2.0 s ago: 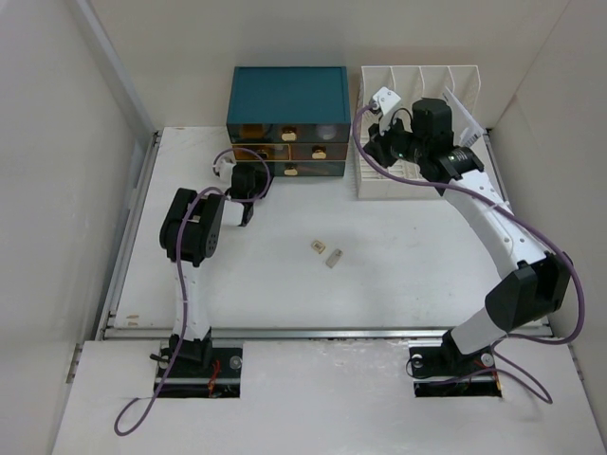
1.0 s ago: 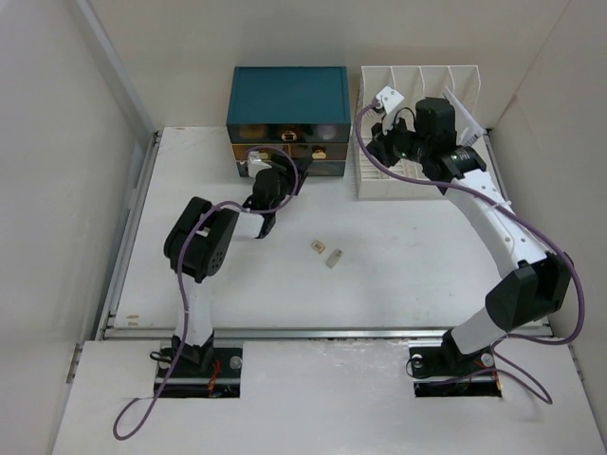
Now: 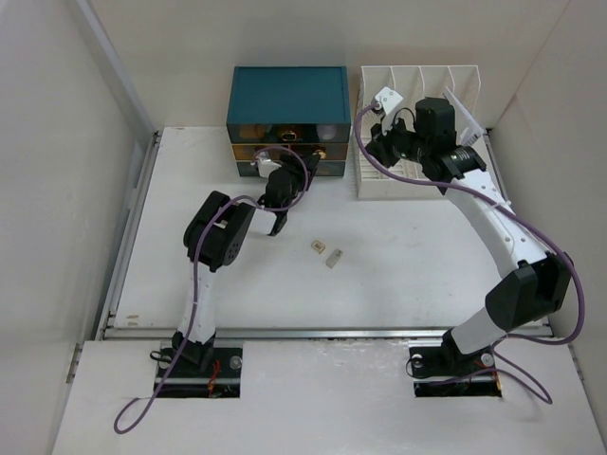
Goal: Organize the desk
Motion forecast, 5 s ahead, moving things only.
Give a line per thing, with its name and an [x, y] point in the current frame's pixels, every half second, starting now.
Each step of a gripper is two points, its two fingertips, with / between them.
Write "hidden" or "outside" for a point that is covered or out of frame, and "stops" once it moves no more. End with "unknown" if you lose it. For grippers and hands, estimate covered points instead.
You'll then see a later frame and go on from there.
robot's left gripper: [314, 166]/[317, 155] [314, 164]/[317, 154] [317, 160]/[319, 152] [319, 156]/[320, 150] [319, 156]/[320, 150] [319, 167]/[320, 162] [319, 175]/[322, 160] [312, 197]/[317, 182] [290, 181]/[297, 178] [229, 201]/[251, 197] [221, 205]/[244, 201]
robot's right gripper: [365, 148]/[366, 146] [365, 148]/[366, 146] [365, 148]/[366, 146] [365, 148]/[366, 147] [366, 148]/[367, 147] [365, 149]/[366, 148] [364, 151]/[366, 150] [363, 153]/[364, 152] [348, 214]/[350, 208] [312, 250]/[314, 245] [310, 237]/[314, 231]

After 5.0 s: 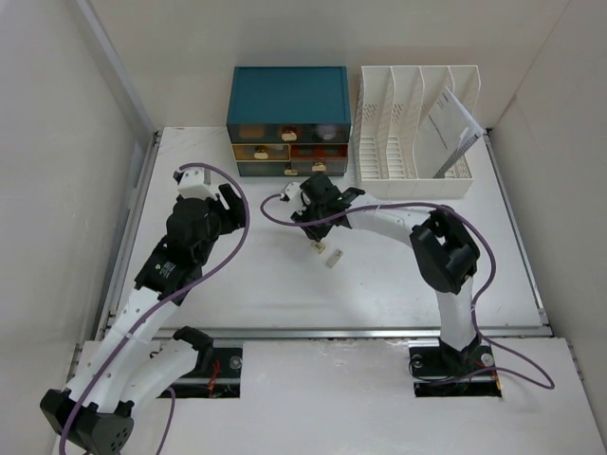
robot's right gripper: [310, 237]/[314, 231] [313, 241]/[319, 232] [314, 249]/[320, 240] [313, 249]/[321, 236] [318, 253]/[324, 240] [320, 257]/[325, 244] [322, 250]/[323, 247] [323, 165]/[325, 162] [334, 125]/[336, 122] [334, 139]/[337, 136] [334, 142]/[336, 139]

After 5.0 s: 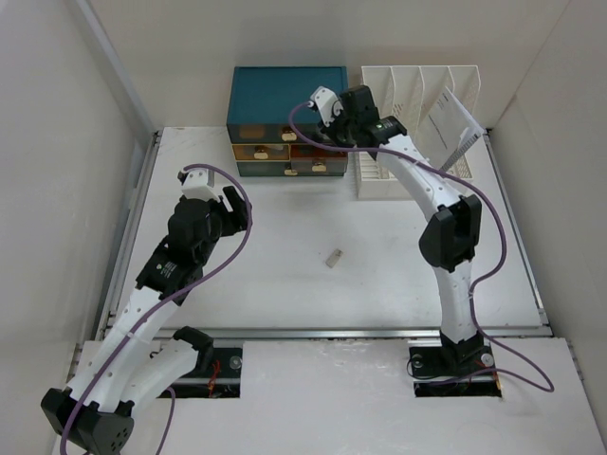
grey rectangular eraser: [334, 258] [334, 258] [334, 258] [334, 258] [334, 258] hidden hidden hidden hidden [314, 172] [308, 151]
robot's left gripper: [224, 207]/[249, 204] [224, 207]/[249, 204] [224, 207]/[249, 204] [261, 213]/[278, 214] [312, 243]/[326, 247] [321, 250]/[336, 256] [327, 252]/[340, 258] [330, 261]/[338, 265] [330, 260]/[336, 263] [312, 196]/[318, 197] [300, 158]/[306, 158]
robot's right gripper: [334, 142]/[336, 139] [332, 149]/[335, 145] [331, 150]/[335, 145] [344, 165]/[350, 157] [370, 187]/[376, 179] [385, 176]/[392, 168] [384, 177]/[391, 168] [384, 177]/[391, 168] [387, 177]/[394, 168] [398, 173]/[406, 165] [384, 187]/[391, 180]

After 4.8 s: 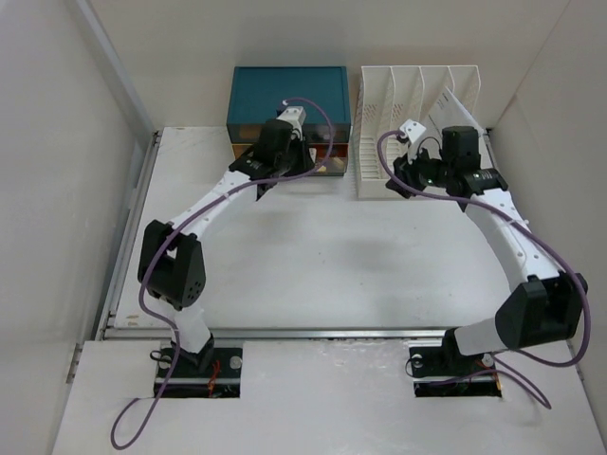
grey rectangular eraser: [312, 155] [301, 146] [304, 144] [307, 143] hidden hidden hidden hidden hidden hidden hidden
robot's left gripper: [307, 164]/[312, 164] [297, 157]/[302, 157] [302, 152]/[307, 152] [300, 153]/[306, 154] [292, 151]/[298, 153] [296, 143]/[301, 147] [294, 147]/[299, 151] [300, 148]/[303, 153] [306, 146]/[308, 152] stops
robot's right gripper: [387, 184]/[393, 176] [383, 188]/[390, 181] [383, 188]/[389, 181] [381, 191]/[387, 184] [380, 192]/[386, 185] stops

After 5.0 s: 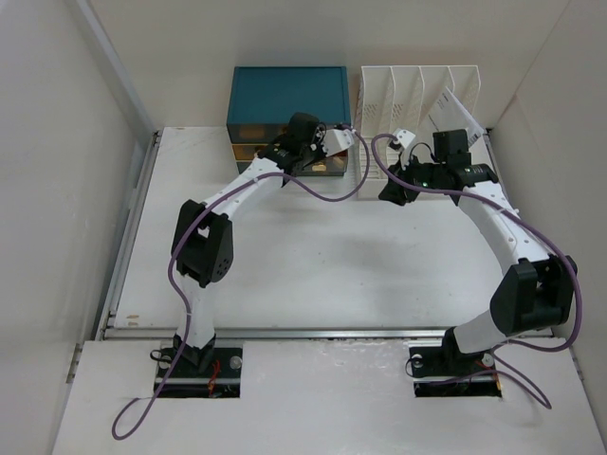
robot's left gripper: [306, 146]/[308, 151] [302, 136]/[309, 151] [294, 139]/[303, 153] [278, 135]/[291, 144] [207, 146]/[251, 150] [205, 159]/[248, 162] stops
robot's right gripper: [379, 196]/[384, 189] [379, 196]/[384, 189] [378, 197]/[384, 189] [361, 182]/[362, 181] [325, 187]/[325, 187] [320, 172]/[320, 172] [323, 177]/[323, 177] [325, 168]/[325, 168] [329, 156]/[329, 156] [332, 152]/[332, 152] [334, 150]/[334, 150]

